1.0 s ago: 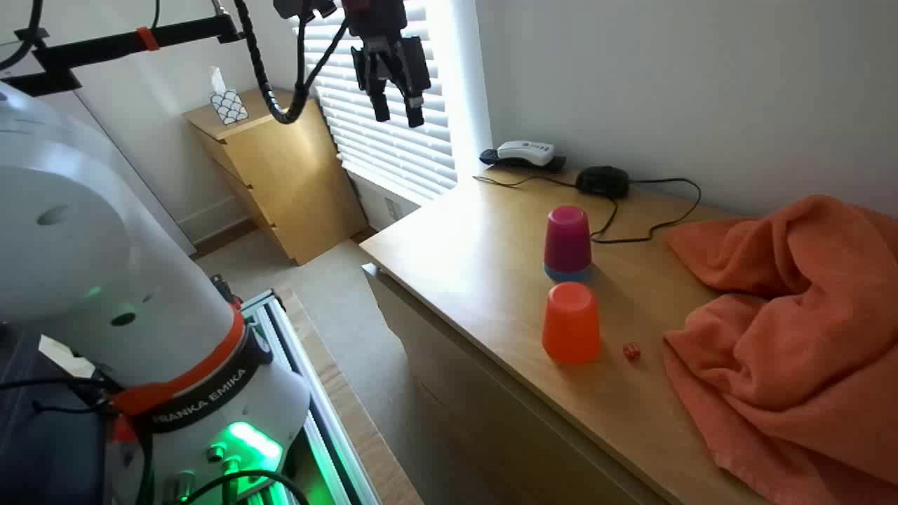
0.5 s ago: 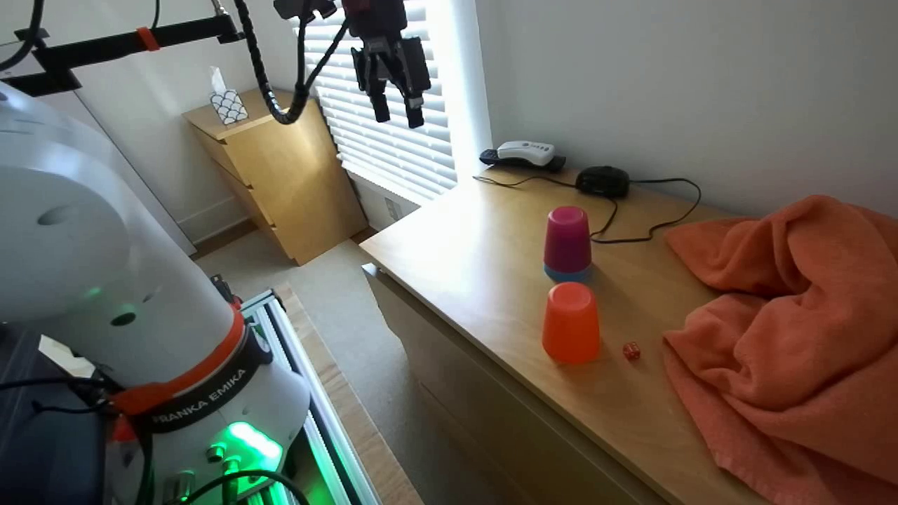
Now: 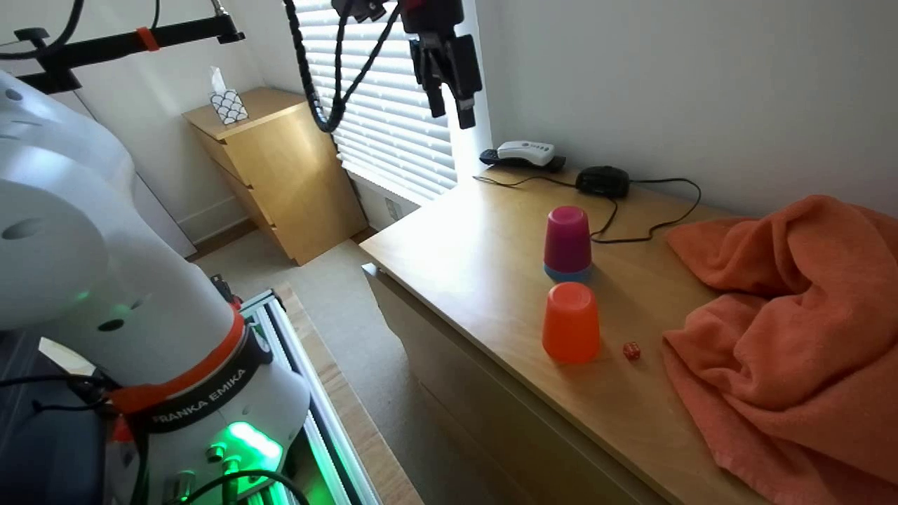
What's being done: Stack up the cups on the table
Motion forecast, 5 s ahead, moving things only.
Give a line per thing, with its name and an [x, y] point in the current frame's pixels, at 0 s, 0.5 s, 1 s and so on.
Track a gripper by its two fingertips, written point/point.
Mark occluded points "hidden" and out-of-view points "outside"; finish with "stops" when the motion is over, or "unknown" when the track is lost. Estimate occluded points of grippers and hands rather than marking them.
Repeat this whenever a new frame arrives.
magenta cup: [567, 240] [567, 240] [567, 240] [567, 240] [567, 240] [568, 237] [575, 220] [582, 203] [578, 211] [566, 240] [569, 260]
blue cup: [567, 251] [567, 251] [567, 251] [567, 251] [567, 251] [568, 248] [575, 232] [582, 216] [580, 231] [571, 273] [573, 297]
gripper: [465, 127]/[438, 117] [524, 164]/[502, 143] [549, 200]/[530, 175] [554, 221]/[540, 191] [558, 232]/[547, 201] [561, 241]/[552, 214] [564, 237]/[557, 216] [579, 194]/[569, 176] [555, 194]/[548, 176] [541, 231]/[538, 209] [545, 257]/[544, 231]

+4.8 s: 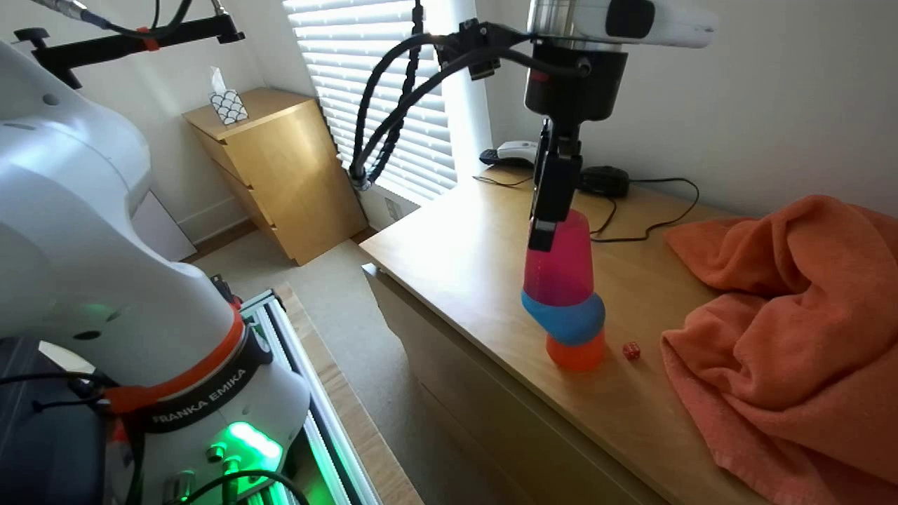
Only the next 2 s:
magenta cup: [558, 258] [585, 262] [596, 259] [591, 283] [591, 291]
blue cup: [565, 297] [583, 295] [589, 305] stops
orange cup: [574, 331] [584, 323] [589, 319] stops
gripper: [540, 249]/[539, 224] [564, 259]/[562, 232] [578, 256]/[575, 228] [571, 270]/[569, 239] [587, 253]/[581, 212]

